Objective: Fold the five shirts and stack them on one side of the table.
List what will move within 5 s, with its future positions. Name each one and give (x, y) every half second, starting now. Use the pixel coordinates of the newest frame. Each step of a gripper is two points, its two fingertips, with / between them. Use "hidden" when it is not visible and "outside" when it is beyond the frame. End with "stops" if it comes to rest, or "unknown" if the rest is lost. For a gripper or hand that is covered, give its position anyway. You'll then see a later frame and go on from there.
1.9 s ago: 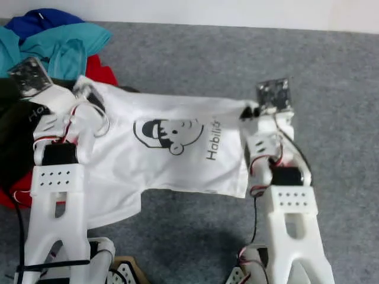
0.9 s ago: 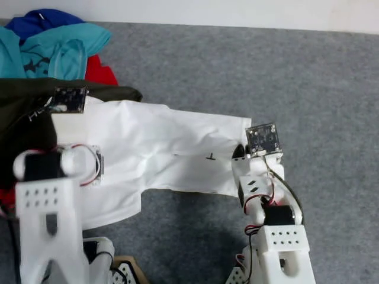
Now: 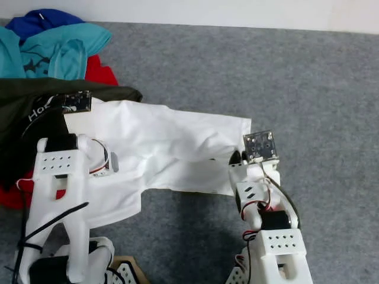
left gripper: (110, 159)/(82, 161) (104, 168)/(77, 172) (92, 169)/(77, 171) (87, 166)/(82, 167) (85, 160)/(81, 162) (82, 160)/(78, 161) (81, 172)/(76, 173) (80, 180)/(75, 180) (83, 183)/(73, 182) (87, 186)/(71, 184) (91, 189)/(69, 186)
right gripper: (237, 151)/(244, 151) (237, 151)/(244, 152) (237, 151)/(244, 152) (237, 151)/(244, 152) (237, 151)/(244, 152) (237, 155)/(244, 155) (237, 156)/(244, 156) (237, 156)/(244, 156) (238, 156)/(247, 156) (239, 156)/(251, 156) (240, 156)/(256, 156)

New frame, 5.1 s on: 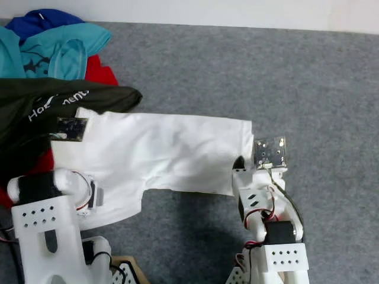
left gripper: (92, 189)/(68, 186) (89, 184)/(57, 186) (103, 199)/(64, 200) (111, 209)/(76, 212) (91, 206)/(79, 207) (85, 206)/(79, 206) (82, 197)/(77, 198) (86, 179)/(81, 180) (96, 166)/(85, 169) (110, 189)/(77, 195) (97, 211)/(74, 215)
right gripper: (240, 156)/(257, 156) (230, 157)/(249, 154) (210, 172)/(228, 165) (204, 173)/(221, 166) (203, 171)/(220, 165) (203, 171)/(220, 165) (203, 171)/(220, 165) (203, 171)/(220, 165) (205, 171)/(222, 165) (205, 175)/(222, 168) (205, 175)/(222, 168)

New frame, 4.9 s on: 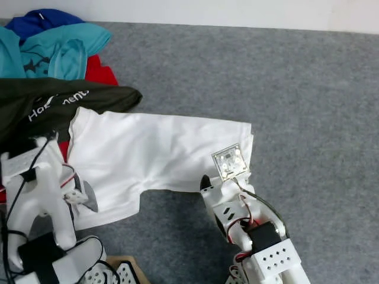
left gripper: (97, 212)/(73, 216) (94, 208)/(76, 213) (88, 209)/(82, 211) (87, 196)/(82, 197) (94, 173)/(89, 175) (96, 166)/(91, 167) (99, 152)/(92, 153) (114, 144)/(89, 155) (111, 154)/(81, 170) (78, 166)/(70, 168) (78, 167)/(71, 170)
right gripper: (205, 175)/(222, 168) (205, 175)/(222, 169) (205, 175)/(222, 169) (205, 175)/(222, 169) (205, 175)/(222, 169) (205, 175)/(222, 169) (205, 175)/(222, 169) (205, 175)/(222, 169) (179, 181)/(187, 178) (133, 182)/(140, 177) (121, 193)/(126, 189)

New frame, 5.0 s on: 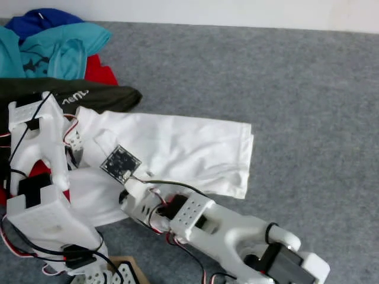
left gripper: (78, 167)/(71, 170) (80, 168)/(73, 171) (82, 169)/(76, 172) (81, 173)/(74, 177) (77, 173)/(70, 177) (71, 171)/(65, 173) (68, 171)/(60, 174) (59, 171)/(51, 175) (43, 173)/(31, 179) (39, 174)/(26, 180) (39, 174)/(25, 180)
right gripper: (121, 193)/(126, 189) (128, 172)/(134, 167) (134, 151)/(141, 146) (142, 145)/(149, 141) (144, 151)/(150, 146) (132, 188)/(138, 183) (129, 205)/(135, 196) (126, 219)/(133, 207) (127, 218)/(132, 209) (128, 193)/(132, 188) (129, 171)/(133, 167)

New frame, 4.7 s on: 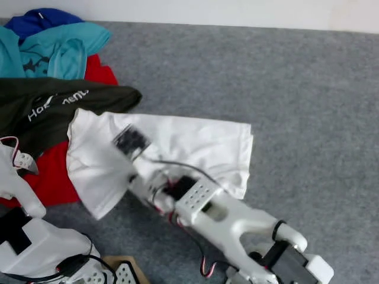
white printed T-shirt: (154, 158) (155, 156) (156, 154) (156, 156) (156, 156) (156, 156) (156, 156) (156, 155) (157, 154) (159, 152) (160, 150)
right gripper: (129, 178)/(133, 174) (129, 167)/(134, 163) (129, 156)/(134, 151) (140, 174)/(144, 170) (136, 165)/(146, 156) (144, 198)/(153, 188) (133, 205)/(142, 193) (115, 195)/(121, 186) (108, 174)/(112, 169) (110, 151)/(115, 146) (112, 128)/(119, 123)

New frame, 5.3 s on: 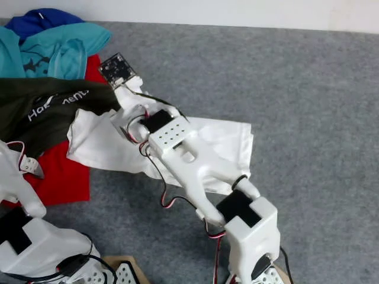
white printed T-shirt: (161, 149) (161, 150) (161, 150) (161, 150) (161, 151) (160, 151) (160, 151) (161, 150) (160, 151) (145, 147) (129, 143)
left gripper: (43, 178)/(30, 183) (66, 155)/(50, 164) (107, 135)/(88, 142) (115, 159)/(96, 164) (112, 159)/(93, 165) (110, 160)/(90, 166) (110, 160)/(90, 166) (110, 160)/(90, 166) (92, 145)/(71, 154) (73, 151)/(53, 162) (54, 158)/(36, 170)
right gripper: (114, 115)/(121, 109) (130, 130)/(142, 118) (193, 153)/(211, 147) (210, 156)/(235, 155) (220, 163)/(245, 160) (229, 170)/(252, 166) (232, 169)/(248, 167) (234, 156)/(249, 156) (232, 158)/(252, 157) (181, 149)/(197, 144) (130, 139)/(143, 132)

